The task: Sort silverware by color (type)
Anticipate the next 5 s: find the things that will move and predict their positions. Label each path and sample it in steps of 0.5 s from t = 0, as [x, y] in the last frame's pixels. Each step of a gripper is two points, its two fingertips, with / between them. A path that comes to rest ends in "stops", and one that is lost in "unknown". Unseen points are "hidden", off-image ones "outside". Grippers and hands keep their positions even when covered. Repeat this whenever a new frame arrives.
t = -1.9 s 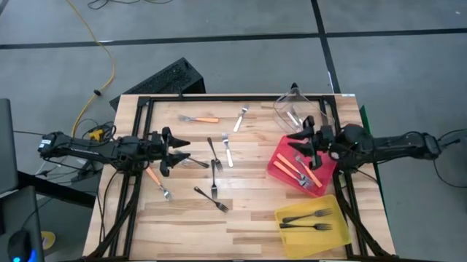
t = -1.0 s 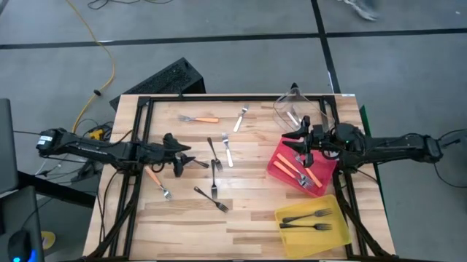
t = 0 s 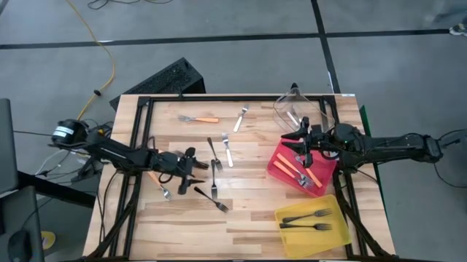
black fork: [212, 199] [212, 199] [212, 199] [212, 199] [210, 200] [210, 195] [212, 186] [214, 180] stops
robot's left gripper: [208, 170]/[206, 181] [209, 187]/[206, 198] [208, 190]/[204, 200] [207, 196]/[206, 199] [207, 199]/[207, 200] [206, 197]/[206, 197] [211, 184]/[211, 184] [214, 174]/[214, 174] [215, 178]/[215, 178] stops
robot's right gripper: [281, 143]/[281, 136] [281, 144]/[281, 138] [281, 144]/[281, 138] [281, 144]/[281, 138] [281, 144]/[281, 138] [281, 144]/[281, 138] [278, 146]/[278, 141] [266, 155]/[265, 148] [259, 164]/[258, 151] [242, 176]/[239, 162] [235, 185]/[230, 173]

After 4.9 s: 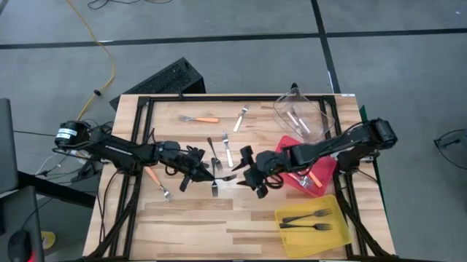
black fork: [217, 178] [217, 178] [217, 178] [217, 178] [228, 178] [255, 180] [285, 188] [300, 201] [308, 217] [307, 226] [310, 225]
robot's left gripper: [214, 179]/[214, 179] [214, 180]/[214, 180] [214, 179]/[214, 179] [214, 179]/[214, 179] [216, 174]/[214, 180] [217, 172]/[214, 180] [217, 171]/[214, 179] [218, 169]/[215, 177] [218, 164]/[217, 172] [219, 159]/[218, 168] [219, 157]/[219, 165]
robot's right gripper: [237, 183]/[232, 170] [232, 184]/[227, 172] [231, 179]/[228, 173] [231, 178]/[231, 177] [236, 178]/[235, 178] [265, 183]/[265, 182] [299, 191]/[299, 191] [316, 205]/[316, 205] [325, 222]/[325, 221] [324, 231]/[324, 230] [323, 227]/[323, 227]

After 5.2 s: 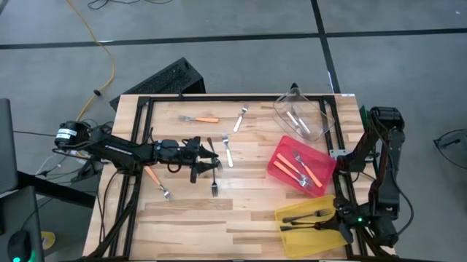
robot's left gripper: [219, 157]/[219, 165] [219, 157]/[219, 165] [219, 157]/[219, 165] [219, 157]/[219, 165] [219, 157]/[219, 165] [219, 158]/[218, 166] [219, 158]/[218, 166] [219, 160]/[218, 168] [209, 162]/[208, 171] [207, 160]/[207, 168] [206, 160]/[206, 169]
robot's right gripper: [323, 228]/[323, 227] [323, 227]/[323, 226] [322, 226]/[322, 224] [324, 230]/[326, 225] [323, 229]/[325, 225] [307, 211]/[309, 207] [277, 171]/[278, 165] [254, 147]/[256, 141] [240, 151]/[244, 143] [224, 153]/[229, 145] [226, 152]/[232, 145]

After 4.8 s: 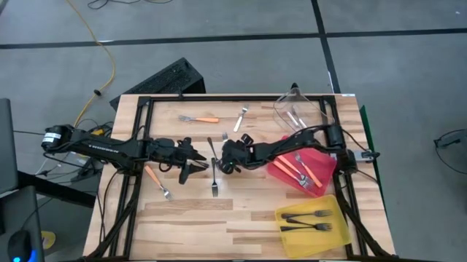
white-handled fork: [228, 150] [228, 152] [228, 153] [228, 153] [228, 153] [230, 143] [232, 128] [259, 128] [286, 127] [302, 123] [301, 114]
robot's left gripper: [206, 160]/[206, 169] [206, 160]/[206, 168] [206, 159]/[206, 168] [206, 158]/[207, 166] [205, 155]/[205, 164] [197, 149]/[198, 158] [196, 148]/[197, 157] [196, 149]/[196, 158] [196, 148]/[196, 157] stops
robot's right gripper: [225, 153]/[231, 146] [225, 151]/[231, 145] [226, 155]/[232, 150] [229, 155]/[231, 154] [228, 155]/[229, 153] [226, 146]/[227, 144] [231, 129]/[233, 127] [270, 121]/[271, 118] [297, 135]/[299, 133] [307, 120]/[310, 118] [298, 110]/[301, 109]

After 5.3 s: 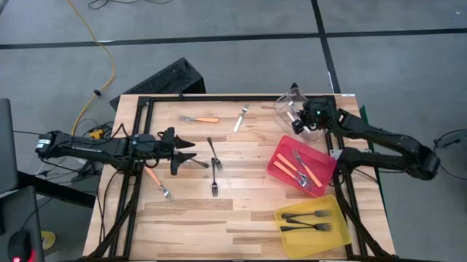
robot's left gripper: [195, 145]/[197, 154] [195, 145]/[197, 154] [195, 145]/[197, 153] [195, 145]/[197, 153] [195, 145]/[197, 153] [195, 145]/[197, 153] [193, 147]/[195, 156] [194, 157]/[194, 166] [184, 154]/[188, 161] [175, 154]/[180, 160] [169, 151]/[174, 158]
robot's right gripper: [297, 112]/[299, 111] [300, 117]/[302, 115] [299, 120]/[301, 119] [298, 122]/[300, 120] [298, 122]/[301, 121] [297, 121]/[302, 118] [294, 110]/[298, 107] [287, 112]/[290, 109] [280, 123]/[283, 119] stops

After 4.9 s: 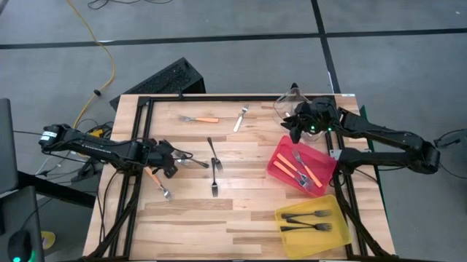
orange-handled fork: [169, 156] [169, 156] [170, 156] [189, 170] [194, 174] [194, 174] [194, 175] [193, 175] [198, 170] [202, 161] [207, 148]
robot's left gripper: [169, 154]/[174, 160] [170, 153]/[175, 159] [168, 153]/[173, 160] [189, 165]/[192, 172] [193, 164]/[194, 173] [193, 164]/[193, 173] [191, 166]/[191, 174] [188, 169]/[188, 176] [188, 171]/[188, 173] [197, 167]/[197, 168] [202, 151]/[203, 152]

